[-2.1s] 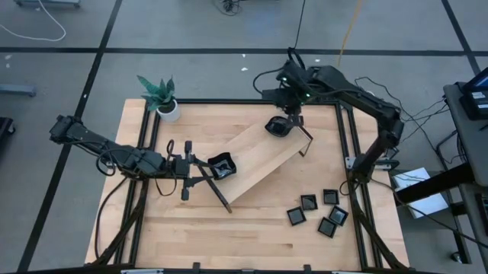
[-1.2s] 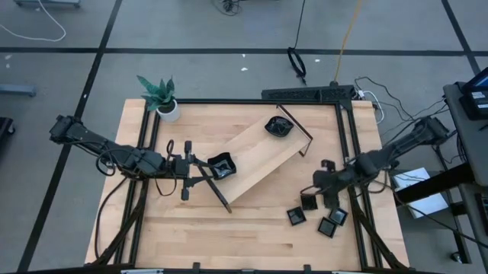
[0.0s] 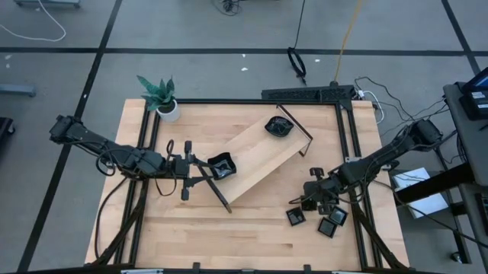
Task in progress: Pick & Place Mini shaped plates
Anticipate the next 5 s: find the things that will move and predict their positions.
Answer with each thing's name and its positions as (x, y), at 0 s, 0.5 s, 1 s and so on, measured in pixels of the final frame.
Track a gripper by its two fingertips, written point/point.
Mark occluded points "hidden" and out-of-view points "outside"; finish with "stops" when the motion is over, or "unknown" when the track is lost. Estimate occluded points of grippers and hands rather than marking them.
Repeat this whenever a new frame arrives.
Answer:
small black square plate: (309, 202) (303, 202) (286, 196) (272, 176) (265, 165) stops
robot's right gripper: (309, 196)/(309, 196) (306, 196)/(306, 196) (290, 188)/(290, 188) (272, 160)/(272, 160) (265, 157)/(265, 157) (265, 158)/(265, 152) (282, 204)/(280, 197) (293, 213)/(293, 206) (291, 215)/(292, 210) (292, 213)/(292, 212) (293, 216)/(293, 216)

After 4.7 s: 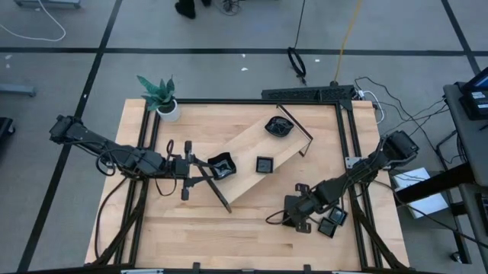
small black square plate: (291, 218) (287, 221) (272, 178) (266, 167) (262, 161) (261, 157) (263, 157) (264, 158) (264, 159) (264, 176) (267, 208)
robot's right gripper: (293, 213)/(293, 213) (289, 214)/(289, 214) (277, 171)/(277, 171) (270, 160)/(270, 160) (268, 158)/(268, 158) (264, 150)/(264, 150) (265, 149)/(265, 149) (265, 151)/(265, 150) (263, 154)/(262, 148) stops

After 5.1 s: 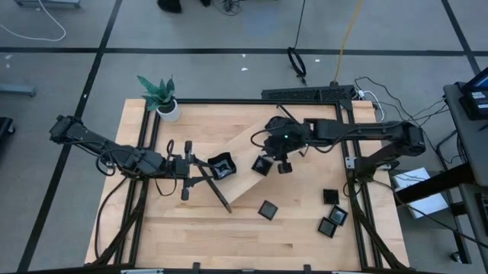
small black square plate: (268, 210) (268, 210) (268, 210) (268, 210) (269, 211) (269, 213) (269, 216) (273, 191) (280, 160) (272, 165) (258, 164)
robot's right gripper: (262, 155)/(262, 151) (272, 201)/(268, 193) (270, 217)/(265, 205) (270, 219)/(263, 206) (272, 219)/(264, 207) (272, 221)/(266, 211) (271, 223)/(264, 212) (268, 192)/(264, 177) (280, 166)/(280, 152) (273, 171)/(273, 157) (258, 170)/(260, 157)

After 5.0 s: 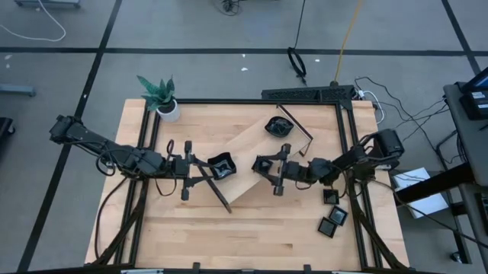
small black square plate: (262, 165) (262, 165) (255, 167) (255, 168) (255, 168) (255, 168) hidden (265, 158) (269, 151) stops
small black square plate: (258, 164) (257, 162) (255, 165) (250, 161) (245, 158) (245, 158) (244, 155) (243, 151) stops
robot's right gripper: (258, 170)/(260, 157) (257, 168)/(260, 155) (257, 172)/(260, 158) (260, 174)/(263, 159) (248, 177)/(249, 162) (240, 171)/(241, 159) (242, 162)/(243, 150) (244, 159)/(244, 153) (244, 157)/(244, 157) (241, 143)/(242, 141) (244, 135)/(244, 135)

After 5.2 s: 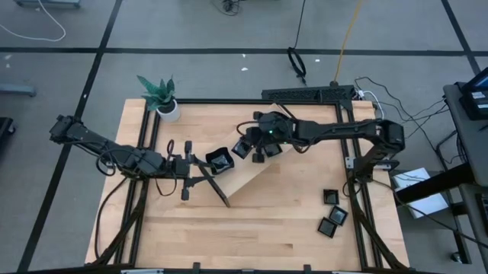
small black square plate: (242, 148) (244, 152) (255, 172) (270, 202) (271, 209) (272, 210) (272, 202) (273, 183) (273, 164) (273, 151) (272, 148)
robot's right gripper: (241, 138)/(241, 138) (245, 145)/(245, 145) (253, 165)/(253, 165) (271, 194)/(271, 194) (280, 223)/(275, 215) (279, 221)/(275, 214) (278, 217)/(277, 215) (275, 219)/(275, 219) (274, 190)/(274, 190) (275, 151)/(275, 151) (274, 150)/(274, 150)

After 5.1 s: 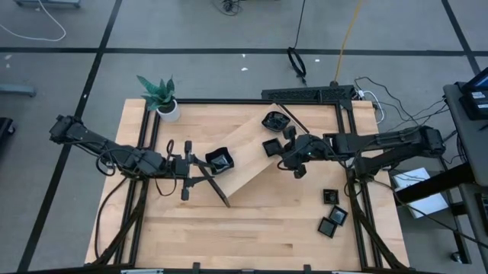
robot's right gripper: (275, 151)/(275, 151) (274, 151)/(274, 151) (272, 154)/(272, 152) (269, 157)/(268, 152) (303, 171)/(304, 163) (326, 191)/(326, 184) (330, 191)/(330, 185) (329, 189)/(329, 188) (326, 190)/(326, 190) (328, 199)/(327, 193) (328, 196)/(328, 194)

